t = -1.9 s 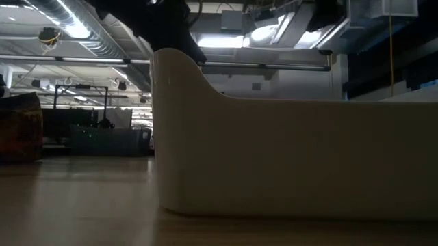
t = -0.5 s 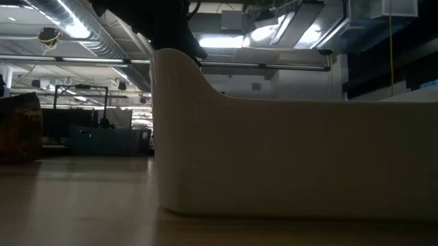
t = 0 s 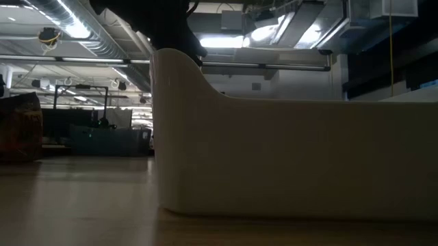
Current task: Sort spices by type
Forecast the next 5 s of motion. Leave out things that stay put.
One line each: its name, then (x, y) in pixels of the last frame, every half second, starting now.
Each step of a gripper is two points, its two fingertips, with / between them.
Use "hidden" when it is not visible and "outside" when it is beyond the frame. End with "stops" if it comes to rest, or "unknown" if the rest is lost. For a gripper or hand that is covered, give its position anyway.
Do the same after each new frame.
spice jar: hidden hidden hidden hidden (422, 65) (336, 59) (276, 47) (254, 42) (251, 73) (244, 101) hidden
robot's left gripper: (202, 63)/(206, 54) (205, 58)/(210, 50) (206, 57)/(210, 50) (205, 58)/(210, 50) (204, 60)/(208, 53) (211, 58)/(213, 53) (231, 64)/(231, 64) (237, 72)/(237, 71) (201, 75)/(201, 75) (184, 84)/(184, 84) (186, 81)/(186, 81)
robot's right gripper: outside outside outside outside outside (339, 37)/(347, 46) (272, 22)/(280, 36) (248, 16)/(256, 29) (243, 50)/(252, 55) (238, 92)/(248, 90) (236, 112)/(249, 111)

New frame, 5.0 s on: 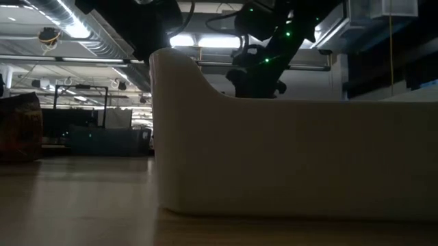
orange and black spice pouch: (17, 128) (17, 128) (17, 128) (17, 128) (17, 128) (17, 128) (17, 128) (18, 129) (20, 129) (30, 129) (38, 143)
robot's left gripper: (186, 81)/(186, 81) (186, 81)/(186, 81) (185, 82)/(185, 82) (186, 82)/(186, 81) (156, 65)/(157, 59) (70, 63)/(76, 60) (26, 80)/(35, 81) (17, 100)/(26, 103) (25, 104)/(27, 105) (45, 98)/(45, 98) (82, 83)/(82, 83)
robot's right gripper: (236, 112)/(249, 111) (236, 113)/(248, 112) (231, 108)/(247, 108) (227, 87)/(242, 87) (265, 57)/(278, 54) (314, 55)/(326, 61) (311, 57)/(324, 65) (310, 56)/(323, 63) (313, 64)/(326, 69) stops

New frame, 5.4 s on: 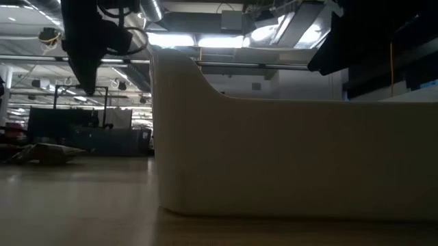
orange and black spice pouch: (45, 154) (45, 154) (45, 154) (45, 154) (47, 153) (57, 140) (105, 97) (131, 92) (146, 96) (139, 117) (130, 132)
robot's left gripper: (93, 97)/(94, 95) (96, 119)/(93, 118) (87, 141)/(87, 145) (85, 156)/(86, 164) (84, 164)/(83, 167) (98, 146)/(98, 147) (134, 87)/(134, 87) (156, 75)/(156, 75) (153, 86)/(153, 86) (145, 106)/(145, 106) (136, 121)/(136, 121)
robot's right gripper: (313, 65)/(326, 70) (313, 65)/(326, 69) (313, 65)/(326, 69) (313, 65)/(326, 69) (313, 65)/(326, 69) (313, 65)/(326, 69) (313, 65)/(326, 69) (313, 65)/(326, 69) (313, 65)/(326, 69) (317, 73)/(328, 75) (316, 72)/(328, 74)

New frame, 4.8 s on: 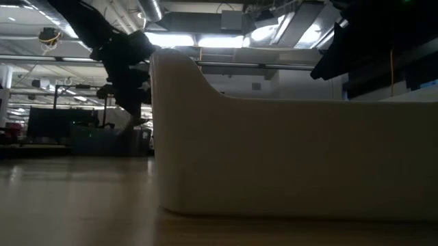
robot's left gripper: (140, 116)/(140, 116) (132, 127)/(132, 127) (132, 128)/(135, 128) (139, 101)/(147, 102) (161, 69)/(166, 66) (159, 77)/(160, 75) (149, 80)/(148, 76) (151, 78)/(150, 74) (154, 75)/(153, 71) stops
robot's right gripper: (316, 72)/(328, 74) (316, 72)/(328, 74) (315, 71)/(327, 74) (315, 71)/(327, 74) (313, 69)/(324, 72) (322, 83)/(332, 79) (363, 71)/(373, 66) (395, 83)/(409, 80) outside outside outside

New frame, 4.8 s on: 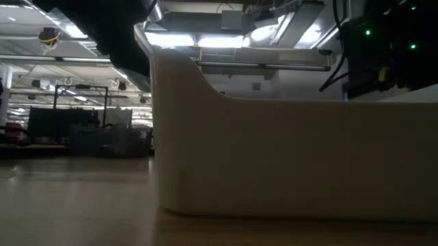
orange-brown spice packet: hidden hidden (336, 107) (303, 99) (281, 100) (276, 111) (276, 116) (269, 114) hidden hidden hidden
robot's left gripper: (155, 75)/(154, 70) (156, 73)/(155, 68) (156, 73)/(155, 69) (158, 88)/(157, 85) (159, 87)/(158, 84) (159, 86)/(158, 83) (158, 85)/(157, 82) (158, 85)/(157, 82) (159, 85)/(157, 81) (160, 83)/(159, 80) (162, 81)/(160, 78)
robot's right gripper: outside outside (368, 90)/(369, 90) (302, 85)/(302, 85) (271, 77)/(271, 77) (274, 98)/(274, 98) (261, 100)/(261, 100) (265, 99)/(265, 99) (257, 113)/(257, 113) (252, 98)/(253, 100) (254, 94)/(254, 98)

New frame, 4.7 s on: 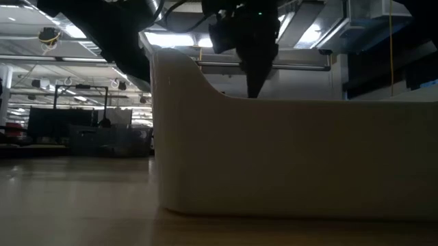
orange-brown spice packet: hidden hidden hidden hidden hidden hidden hidden hidden hidden (212, 86) (200, 70)
robot's left gripper: (160, 83)/(159, 80) (171, 76)/(170, 71) (196, 104)/(195, 101) (207, 143)/(208, 143) (215, 164)/(217, 166) (216, 163)/(217, 166) (215, 164)/(216, 166) (214, 162)/(215, 165) (182, 122)/(182, 121) (177, 87)/(180, 78) (182, 78)/(185, 67)
robot's right gripper: (255, 95)/(255, 97) (269, 89)/(268, 92) (284, 117)/(281, 116) (276, 151)/(274, 150) (279, 154)/(275, 148) (271, 173)/(261, 160) (242, 164)/(237, 153) (233, 153)/(233, 152) (228, 114)/(228, 113) (216, 84)/(216, 82) (205, 64)/(205, 63)

